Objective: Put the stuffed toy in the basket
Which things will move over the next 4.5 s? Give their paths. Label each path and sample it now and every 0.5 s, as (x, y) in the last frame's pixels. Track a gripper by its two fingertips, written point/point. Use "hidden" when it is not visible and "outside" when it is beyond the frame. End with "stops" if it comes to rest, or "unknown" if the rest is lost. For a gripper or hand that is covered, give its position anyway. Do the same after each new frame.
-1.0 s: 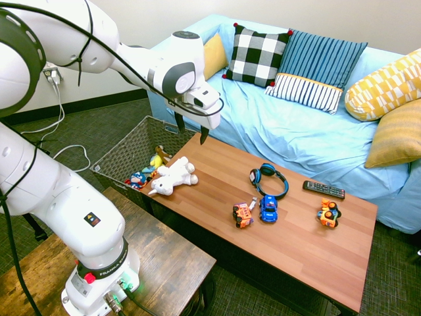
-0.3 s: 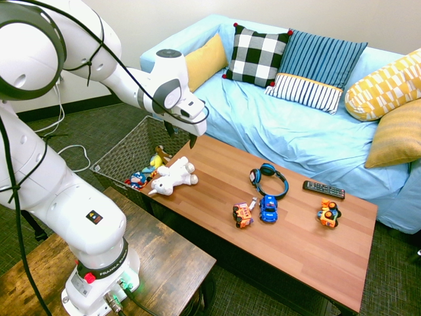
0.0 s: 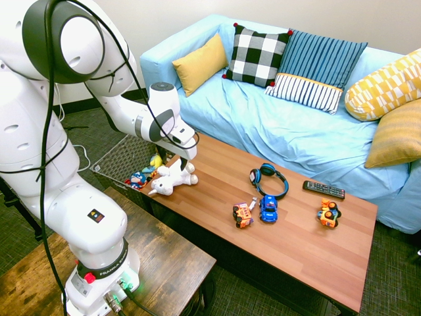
white stuffed unicorn: (174, 176) (174, 176) (174, 176) (174, 176) (172, 174) (167, 155) (157, 132) (150, 138) (149, 143) (150, 147)
gripper: (184, 162)/(167, 154) (177, 172)/(162, 164) (177, 183)/(164, 174) (181, 187)/(168, 177) (177, 184)/(169, 178) (171, 164)/(168, 162) (159, 133)/(156, 132) (150, 141)/(148, 140) (151, 147)/(149, 146) (153, 148)/(147, 145)

